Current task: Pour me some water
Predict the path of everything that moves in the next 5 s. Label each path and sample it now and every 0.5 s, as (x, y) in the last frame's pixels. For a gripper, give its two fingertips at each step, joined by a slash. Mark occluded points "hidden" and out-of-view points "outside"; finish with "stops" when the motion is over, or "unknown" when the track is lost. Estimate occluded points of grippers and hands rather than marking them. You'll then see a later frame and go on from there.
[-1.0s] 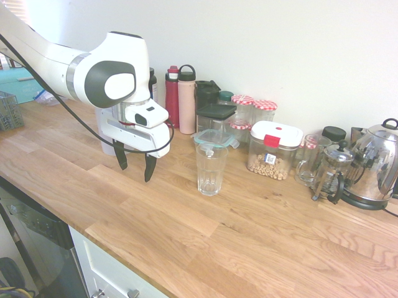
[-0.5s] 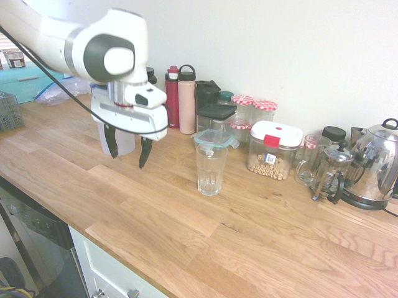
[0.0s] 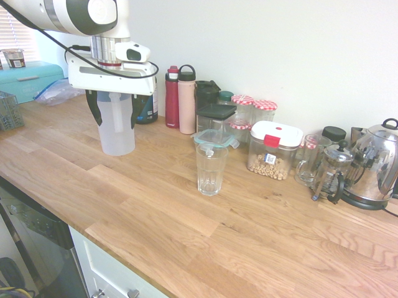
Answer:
translucent pitcher with blue lid: (114, 117) (115, 117) (115, 117) (116, 116) (117, 115) (117, 115) (117, 111) (122, 94) (154, 72) (201, 73) (242, 104)
gripper: (133, 123)/(103, 121) (131, 116)/(104, 115) (133, 111)/(106, 112) (133, 111)/(109, 112) (130, 110)/(116, 111) (123, 109)/(119, 109) (120, 105)/(117, 105) (125, 86)/(123, 86) (154, 43)/(151, 43) (225, 52)/(221, 53) (272, 74)/(268, 74)

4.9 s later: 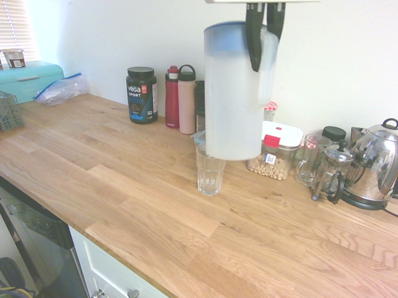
translucent pitcher with blue lid: (238, 91) (256, 140) (252, 161) (256, 175) (261, 174) (265, 173) (265, 176) (255, 148) (202, 93) (151, 72) (112, 96)
gripper: (261, 64)/(257, 65) (286, 107)/(283, 108) (279, 132)/(276, 133) (273, 140)/(270, 141) (271, 135)/(269, 136) (275, 130)/(273, 132) (272, 136)/(270, 137) (270, 113)/(268, 115) (231, 55)/(227, 55) (149, 52)/(145, 52) (105, 95)/(102, 95)

